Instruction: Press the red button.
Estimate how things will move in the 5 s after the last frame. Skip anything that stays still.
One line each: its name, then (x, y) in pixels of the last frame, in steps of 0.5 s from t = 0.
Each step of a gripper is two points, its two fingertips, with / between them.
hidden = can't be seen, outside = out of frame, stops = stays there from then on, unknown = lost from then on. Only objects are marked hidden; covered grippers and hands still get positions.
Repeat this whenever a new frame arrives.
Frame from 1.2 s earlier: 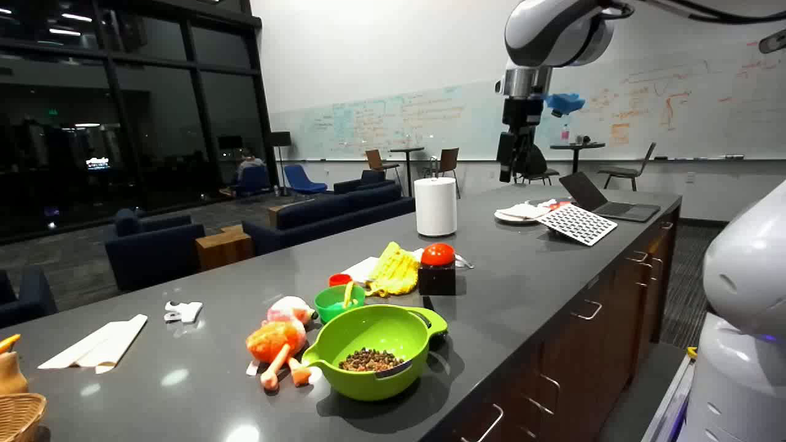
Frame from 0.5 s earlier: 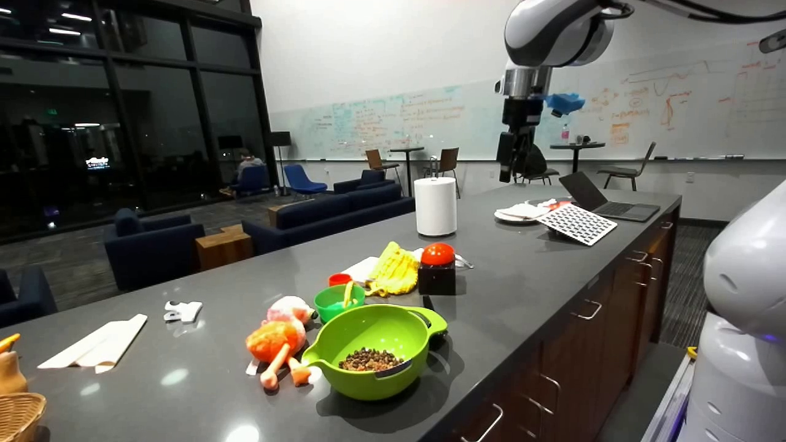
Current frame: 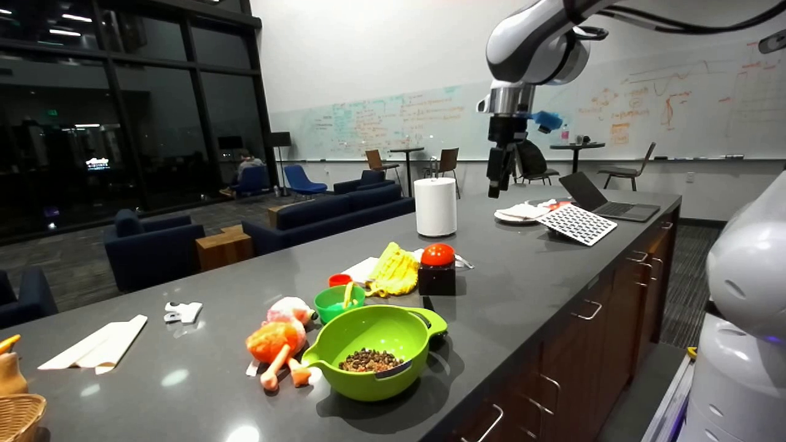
gripper: (502, 192)/(494, 198) (477, 201)/(471, 206) (450, 205)/(443, 208) (446, 218)/(438, 220) (448, 229)/(439, 230) (449, 237)/(439, 237) (446, 247)/(436, 248) (440, 253)/(430, 254) (437, 253)/(428, 254) (433, 247)/(424, 248) (430, 236)/(421, 237)

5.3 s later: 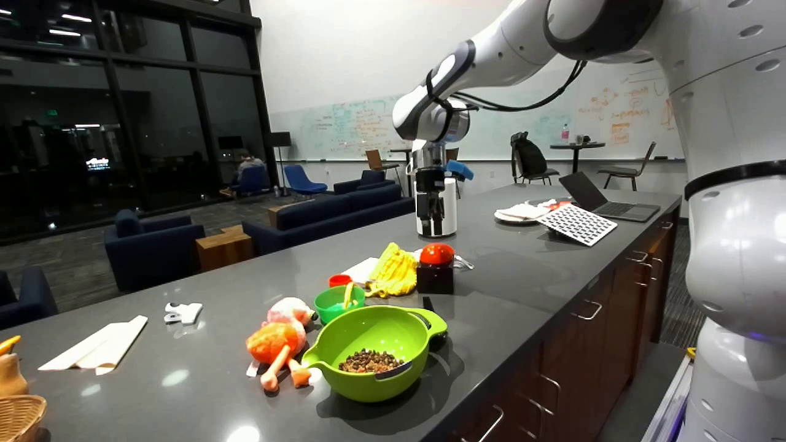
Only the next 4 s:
gripper: (438, 235)/(428, 236) (441, 242)/(431, 243) (441, 244)/(430, 245) (441, 246)/(430, 248) (442, 246)/(430, 250) (441, 243)/(429, 248) (441, 212)/(430, 219) (465, 174)/(449, 182) (491, 159)/(472, 167)

